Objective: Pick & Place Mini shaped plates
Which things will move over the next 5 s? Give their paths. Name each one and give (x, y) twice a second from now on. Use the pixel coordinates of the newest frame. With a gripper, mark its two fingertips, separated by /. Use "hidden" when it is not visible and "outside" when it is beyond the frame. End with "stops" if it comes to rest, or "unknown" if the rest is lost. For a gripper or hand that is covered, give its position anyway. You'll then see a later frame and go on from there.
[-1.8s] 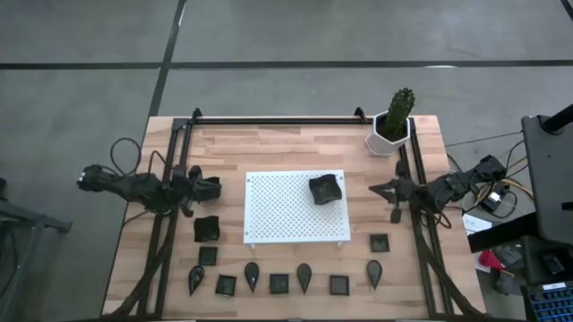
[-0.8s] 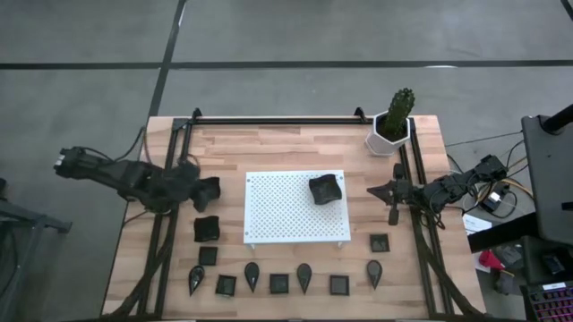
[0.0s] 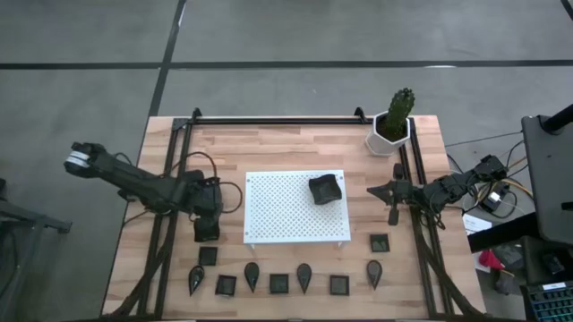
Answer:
black wavy square plate: (208, 189) (208, 189) (208, 189) (211, 183) (214, 178) (226, 175) (242, 175) (256, 178) (269, 182) (279, 186) (277, 191)
robot's left gripper: (207, 194)/(209, 201) (208, 195)/(210, 202) (208, 196)/(210, 201) (210, 196)/(210, 196) (211, 188)/(211, 188) (228, 181)/(228, 181) (242, 184)/(242, 185) (255, 188)/(255, 188) (267, 193)/(267, 193) (272, 196)/(272, 196) (270, 200)/(270, 200)
robot's right gripper: (367, 190)/(367, 190) (367, 190)/(367, 190) (367, 190)/(367, 190) (367, 190)/(367, 190) (367, 190)/(367, 190) (367, 190)/(367, 190) (367, 190)/(367, 190) (367, 190)/(367, 190) (367, 189)/(367, 189) (370, 193)/(369, 193) (347, 204)/(346, 196)

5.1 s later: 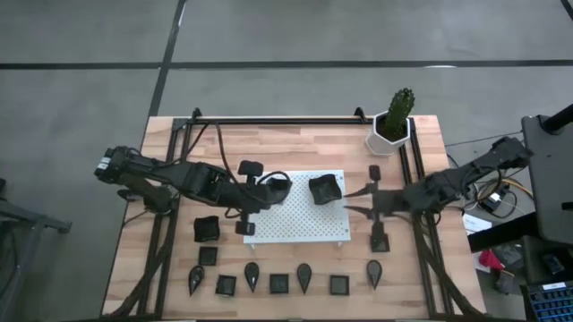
black wavy square plate: (277, 191) (277, 192) (278, 193) (279, 193) (282, 193) (285, 189) (296, 183) (315, 179) (323, 180) (323, 184) (323, 187)
robot's left gripper: (268, 200)/(268, 200) (265, 202)/(265, 202) (266, 202)/(266, 202) (269, 207)/(269, 207) (270, 203)/(270, 203) (272, 198)/(272, 199) (273, 185)/(271, 196) (265, 192)/(264, 205) (263, 197)/(262, 210) stops
robot's right gripper: (341, 208)/(341, 199) (311, 209)/(309, 202) (292, 208)/(290, 201) (289, 203)/(287, 197) (290, 207)/(288, 203) (290, 205)/(290, 205) (301, 197)/(301, 197) (321, 191)/(321, 191) (327, 196)/(327, 196) (327, 197)/(327, 197) (327, 201)/(325, 194)

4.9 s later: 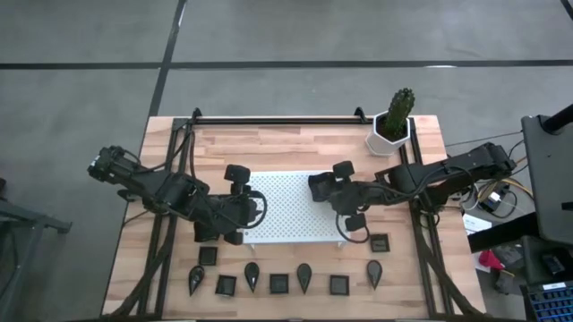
black wavy square plate: (207, 229) (207, 229) (207, 229) (207, 229) (207, 229) (207, 230) (208, 231) (208, 231) (208, 226) (212, 218) (225, 216)
robot's left gripper: (263, 197)/(262, 209) (243, 208)/(243, 220) (220, 221)/(221, 232) (210, 233)/(212, 244) (207, 237)/(209, 247) (206, 236)/(207, 244) (207, 241)/(207, 241) (206, 242)/(206, 242) (205, 238)/(205, 238) (209, 230)/(209, 230) (219, 228)/(219, 228)
robot's right gripper: (327, 201)/(326, 195) (327, 209)/(325, 200) (327, 213)/(325, 206) (325, 213)/(324, 206) (324, 213)/(323, 207) (323, 213)/(322, 207) (323, 212)/(322, 208) (323, 213)/(322, 208) stops

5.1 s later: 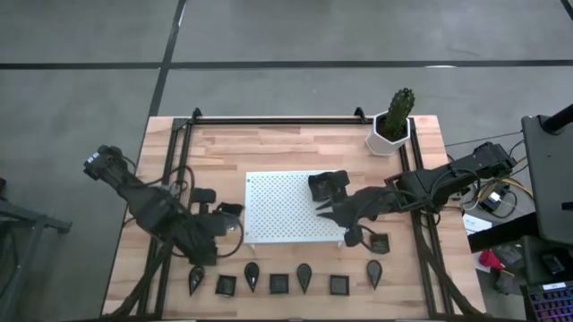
black wavy square plate: (227, 216) (248, 213) (266, 211) (281, 211) (286, 209) (288, 207) (292, 199) (303, 187) (316, 178) (322, 176) (327, 176)
robot's left gripper: (222, 228)/(222, 228) (240, 224)/(240, 224) (256, 223)/(256, 223) (271, 223)/(271, 223) (273, 221)/(273, 221) (274, 215)/(274, 215) (278, 204)/(276, 212) (271, 197)/(270, 210) (265, 198)/(265, 211) (256, 200)/(256, 214) (252, 207)/(252, 221)
robot's right gripper: (317, 215)/(316, 211) (310, 227)/(308, 219) (295, 234)/(290, 222) (293, 232)/(288, 220) (293, 227)/(290, 218) (292, 221)/(292, 221) (294, 215)/(294, 215) (305, 201)/(305, 201) (319, 191)/(319, 190) (325, 185)/(325, 185) (326, 194)/(326, 194)

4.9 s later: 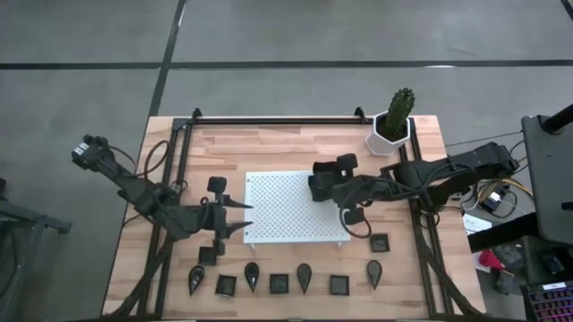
robot's left gripper: (252, 207)/(252, 221) (253, 208)/(253, 222) (253, 208)/(253, 222) (253, 208)/(253, 222) (253, 208)/(253, 222) (253, 208)/(253, 222) (251, 217)/(250, 230) (251, 220)/(250, 234) (252, 221)/(251, 235) (256, 222)/(254, 236) (260, 224)/(259, 238)
robot's right gripper: (326, 190)/(326, 189) (324, 196)/(324, 196) (324, 198)/(324, 196) (323, 196)/(322, 188) (322, 195)/(321, 186) (323, 195)/(322, 186) (325, 198)/(325, 198) (332, 216)/(332, 216) (345, 225)/(345, 224) (364, 246)/(364, 246) (370, 258)/(370, 257)

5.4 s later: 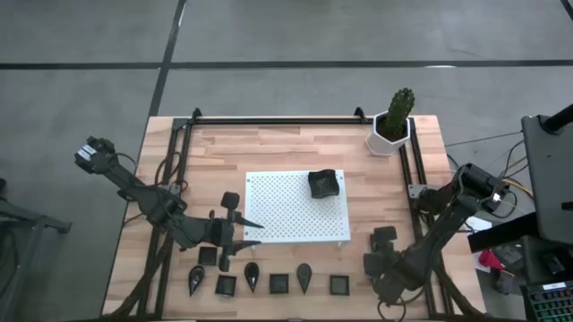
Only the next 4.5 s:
small black square plate: (380, 242) (380, 242) (380, 242) (380, 242) (380, 242) (380, 242) (378, 241) (368, 235) (359, 229) (346, 220)
robot's right gripper: (377, 259)/(377, 252) (383, 253)/(383, 248) (381, 256)/(382, 251) (381, 253)/(381, 249) (382, 252)/(382, 247) (381, 250)/(381, 249) (381, 248)/(381, 248) (376, 240)/(376, 240) (362, 238)/(362, 238) (351, 224)/(351, 224)

